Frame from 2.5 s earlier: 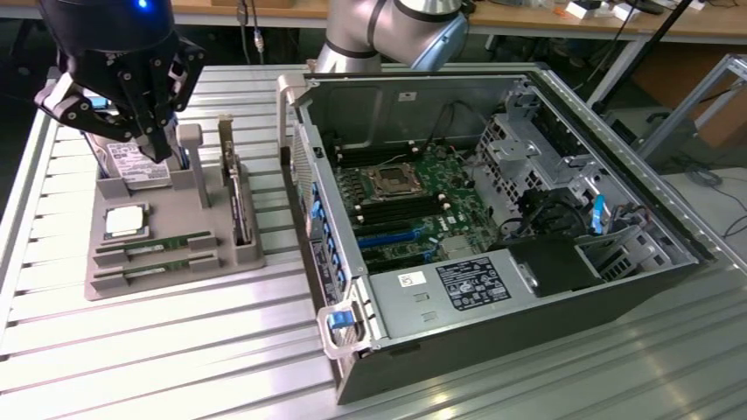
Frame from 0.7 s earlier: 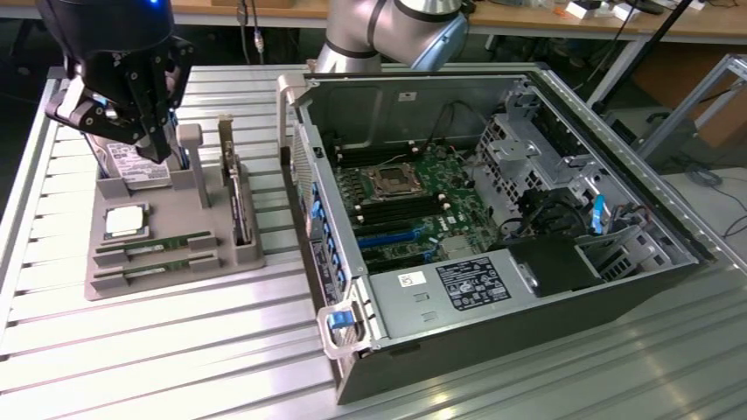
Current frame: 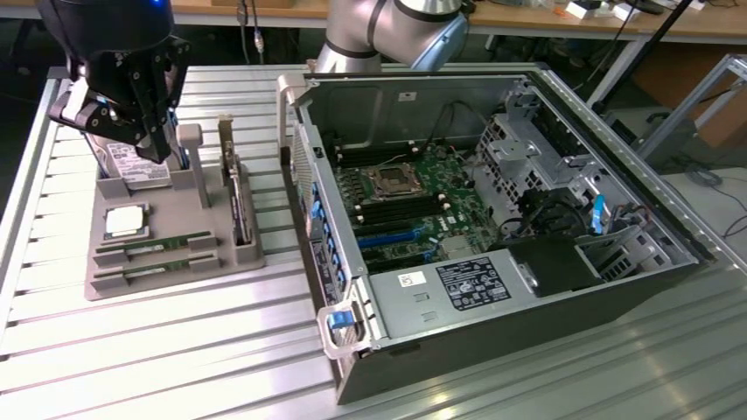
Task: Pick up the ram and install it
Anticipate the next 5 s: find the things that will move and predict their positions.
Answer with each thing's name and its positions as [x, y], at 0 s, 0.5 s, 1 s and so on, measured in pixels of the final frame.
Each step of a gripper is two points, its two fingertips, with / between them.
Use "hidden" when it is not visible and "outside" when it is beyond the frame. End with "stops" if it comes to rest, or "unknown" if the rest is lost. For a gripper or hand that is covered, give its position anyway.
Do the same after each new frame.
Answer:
gripper: [158, 154]/[157, 154] [157, 154]/[157, 154] [157, 154]/[156, 154] [156, 154]/[156, 154] [156, 154]/[156, 155] [156, 154]/[156, 155] [159, 149]/[152, 162] [161, 146]/[150, 165] [163, 150]/[151, 170] [165, 156]/[153, 176] [166, 161]/[155, 181]

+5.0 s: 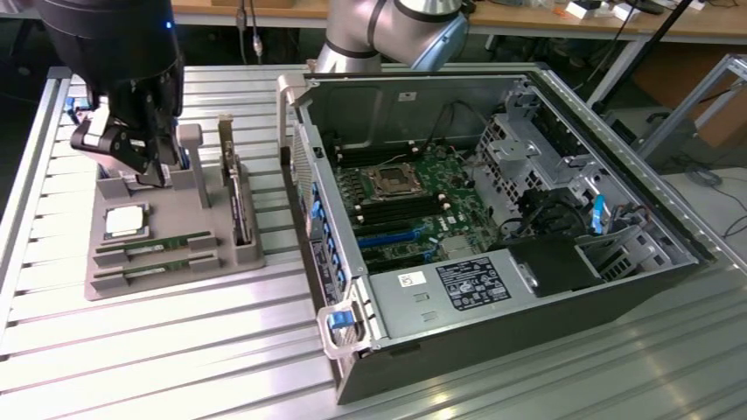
gripper: [166, 161]/[155, 181] [168, 166]/[157, 186] [169, 172]/[159, 191] [172, 178]/[161, 198] [173, 184]/[163, 203] [175, 190]/[165, 209] [177, 196]/[167, 215] [179, 201]/[169, 220] [180, 207]/[171, 226] [182, 212]/[173, 231] [183, 217]/[175, 235]

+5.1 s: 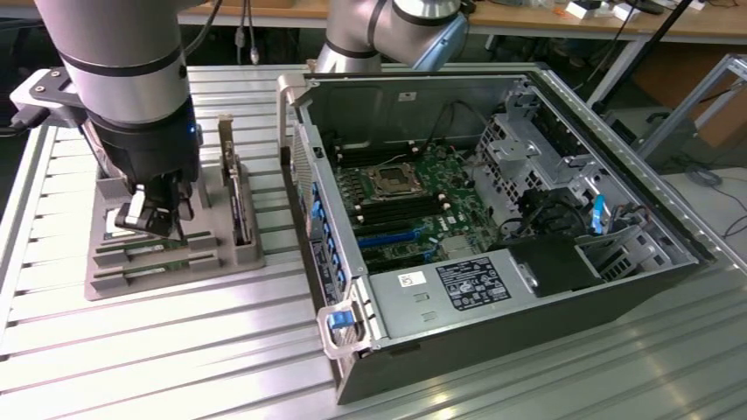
gripper: [183, 217]/[175, 236] [185, 222]/[177, 241] [186, 227]/[178, 245] [187, 230]/[179, 249] [187, 233]/[179, 251] [183, 236]/[175, 254] [183, 238]/[175, 256] [183, 240]/[175, 259] [184, 243]/[176, 261] stops

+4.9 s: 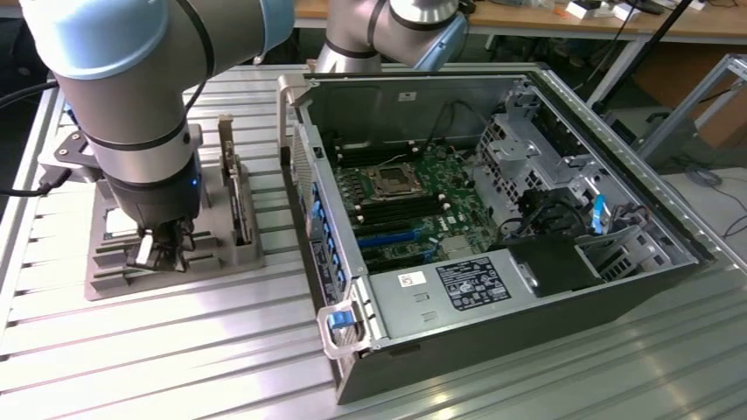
gripper: [186, 248]/[178, 266] [187, 251]/[179, 269] [187, 254]/[179, 271] [185, 254]/[178, 272] [183, 253]/[177, 271] [179, 254]/[174, 272] [175, 255]/[173, 273] [168, 253]/[167, 271] [163, 253]/[162, 271] [163, 255]/[162, 270] [162, 261]/[162, 263]

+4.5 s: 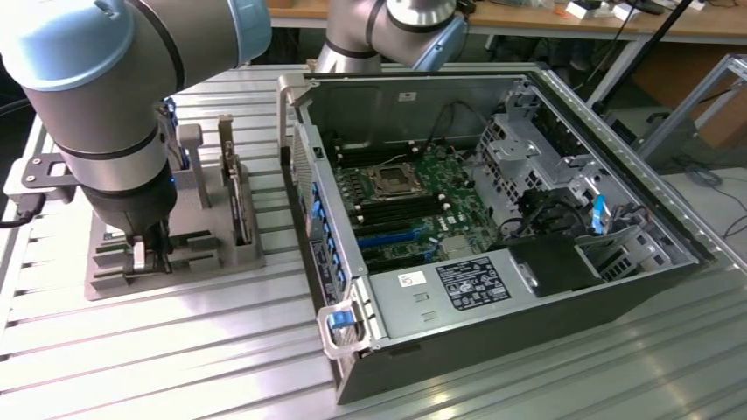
green RAM stick: [155, 270] [155, 270] [155, 268] [154, 266] [153, 263] [151, 259] [150, 256] [149, 252] [148, 249] [146, 247] [145, 244]
gripper: [163, 255]/[162, 270] [162, 261]/[162, 263] [162, 261]/[162, 263] [161, 258]/[161, 260] [159, 254]/[159, 256] [158, 251]/[158, 253] [156, 248]/[156, 250] [155, 246]/[155, 248] [155, 245]/[155, 247] [154, 243]/[154, 245] [152, 239]/[152, 241]

